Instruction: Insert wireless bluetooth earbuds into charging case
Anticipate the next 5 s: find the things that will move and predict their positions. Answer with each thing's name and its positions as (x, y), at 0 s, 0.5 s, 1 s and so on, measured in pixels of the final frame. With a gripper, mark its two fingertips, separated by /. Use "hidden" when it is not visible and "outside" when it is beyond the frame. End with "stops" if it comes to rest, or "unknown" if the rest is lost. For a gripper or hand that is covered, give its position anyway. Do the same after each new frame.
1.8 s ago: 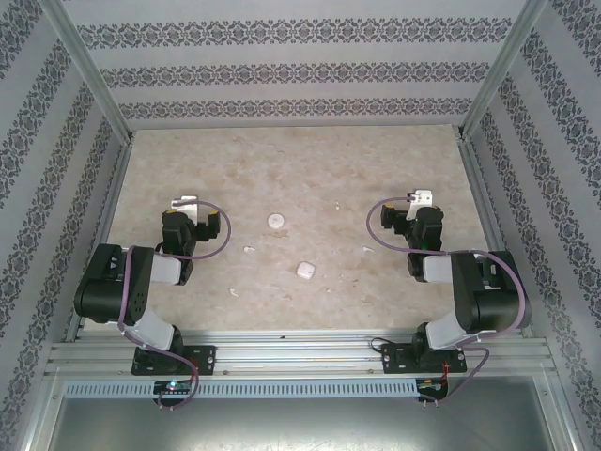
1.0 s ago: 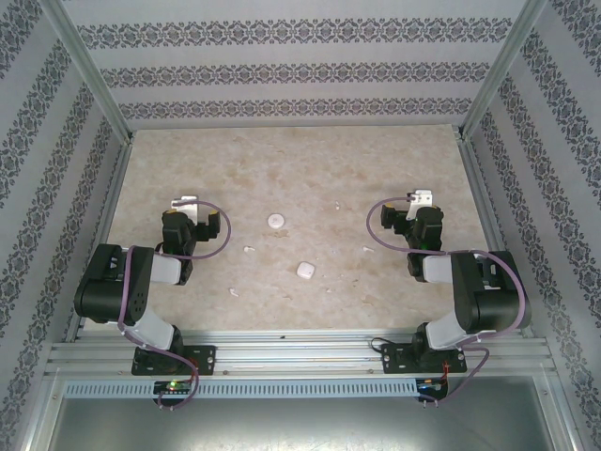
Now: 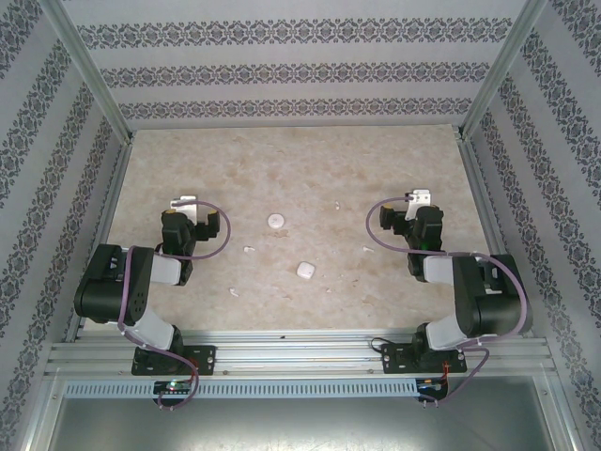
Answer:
white rounded-square charging case: (305, 271) (305, 271) (305, 271) (305, 271) (305, 271) (309, 268) (309, 268) (309, 268) (313, 267) (316, 255) (321, 223)
robot's left gripper: (180, 209)/(212, 209) (168, 188)/(202, 186) (191, 221)/(216, 215) (209, 238)/(229, 230) (210, 237)/(230, 230) (212, 237)/(230, 230) (217, 237)/(234, 230) (229, 240)/(246, 236) (233, 241)/(251, 237) (258, 236)/(274, 239) (298, 236)/(310, 247)
robot's right gripper: (388, 204)/(420, 204) (369, 186)/(403, 184) (304, 256)/(330, 238) (293, 262)/(314, 241) (294, 277)/(311, 258) (298, 271)/(311, 261) (297, 263)/(318, 254) (295, 265)/(319, 259) (302, 267)/(316, 263) (307, 249)/(320, 250) (314, 214)/(326, 217)

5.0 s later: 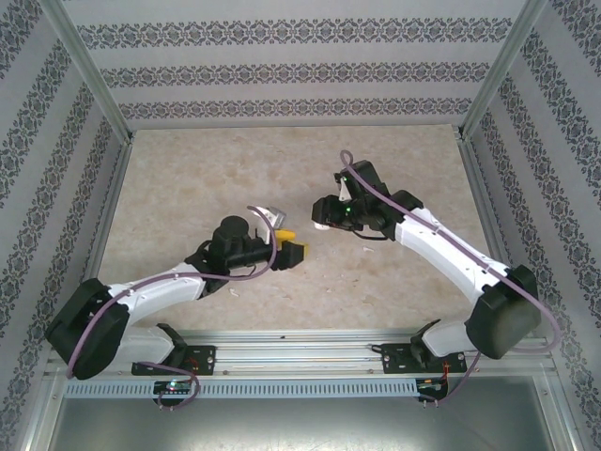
white rounded-square charging case: (321, 223) (321, 220) (321, 217) (319, 210) (313, 197) (308, 189) (306, 187) (303, 188) (302, 194) (303, 204) (301, 206)
robot's left gripper: (297, 236)/(310, 247) (319, 221)/(330, 232) (327, 216)/(333, 221) (329, 215)/(332, 218) (312, 193)/(314, 196) (314, 196)/(314, 199) (313, 195)/(312, 198) (310, 194)/(309, 197) (309, 201)/(309, 204) (303, 201)/(301, 210) (297, 204)/(298, 212)
robot's right gripper: (314, 214)/(326, 217) (316, 206)/(327, 210) (316, 208)/(327, 212) (315, 206)/(333, 214) (329, 185)/(336, 188) (313, 190)/(317, 188) (310, 190)/(312, 188) (308, 189)/(309, 187) (303, 193)/(304, 191) (303, 200)/(304, 198) (304, 201)/(305, 198)

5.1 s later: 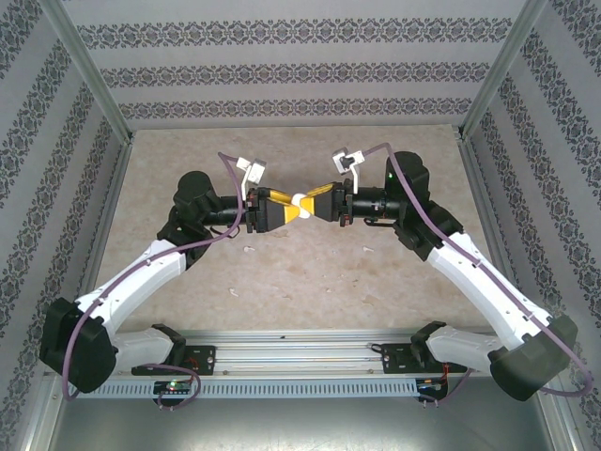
white rounded-square charging case: (300, 206) (298, 208) (296, 210) (266, 203) (229, 194) (217, 187) (213, 183) (214, 188) (215, 193) (234, 201) (252, 209)
white wireless earbud: (234, 292) (234, 292) (234, 292) (234, 292) (234, 292) hidden hidden hidden hidden hidden (313, 272)
robot's left gripper: (299, 204)/(299, 211) (299, 208)/(299, 210) (294, 215)/(294, 218) (266, 203)/(268, 206) (222, 198)/(225, 199) (217, 189)/(219, 189) (212, 188)/(214, 188) (213, 194)/(215, 194) (214, 198)/(216, 198) (220, 197)/(222, 197) (254, 214)/(256, 215)
robot's right gripper: (302, 201)/(303, 199) (300, 200)/(301, 198) (300, 195)/(306, 193) (310, 194)/(322, 196) (269, 274)/(282, 271) (223, 293)/(233, 288) (220, 297)/(233, 291) (225, 299)/(236, 293) (236, 294)/(242, 291) (293, 279)/(298, 278) (304, 273)/(314, 272)

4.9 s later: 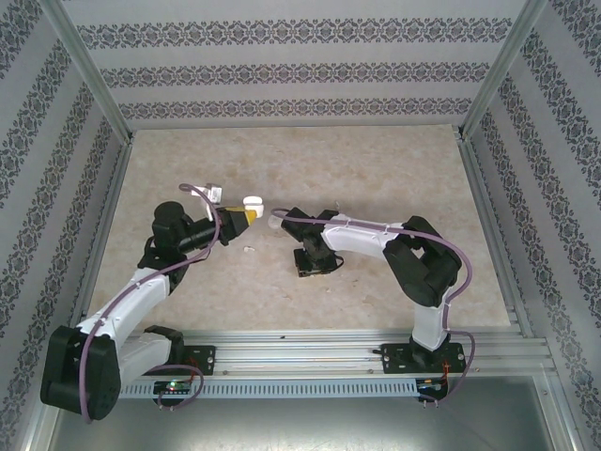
white rounded-square charging case: (253, 208) (249, 215) (247, 221) (247, 222) (246, 222) (245, 225) (249, 226) (267, 226) (280, 222) (281, 218) (281, 216)
white wireless earbud: (314, 272) (312, 272) (310, 272) (310, 272) (310, 272) (308, 271) hidden hidden hidden hidden (281, 218)
robot's left gripper: (253, 211)/(254, 212) (247, 221)/(249, 223) (246, 225)/(249, 227) (246, 227)/(249, 228) (246, 227)/(248, 228) (246, 232)/(248, 234) (245, 230)/(247, 233) (266, 232)/(268, 234) (284, 227)/(286, 231) (281, 221)/(283, 225) (282, 221)/(284, 225)
robot's right gripper: (305, 273)/(314, 272) (300, 261)/(310, 260) (305, 266)/(315, 263) (302, 270)/(312, 267) (304, 272)/(310, 270) (302, 272)/(307, 271) (301, 260)/(305, 260) (304, 238)/(307, 237) (286, 214)/(289, 213) (281, 211)/(284, 210) (280, 210)/(283, 209)

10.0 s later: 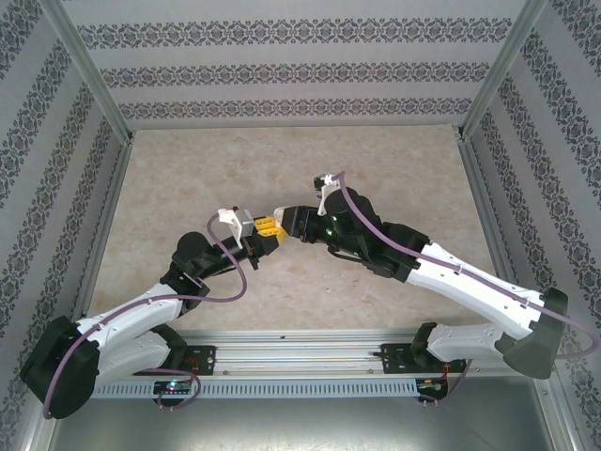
robot's right gripper: (282, 214)/(293, 215) (285, 211)/(301, 212) (287, 218)/(303, 218) (287, 217)/(299, 217) (282, 216)/(294, 216) (278, 216)/(290, 214) (274, 217)/(290, 215) (269, 218)/(289, 215) (268, 220)/(289, 214) (267, 220)/(290, 213) (273, 219)/(295, 212)

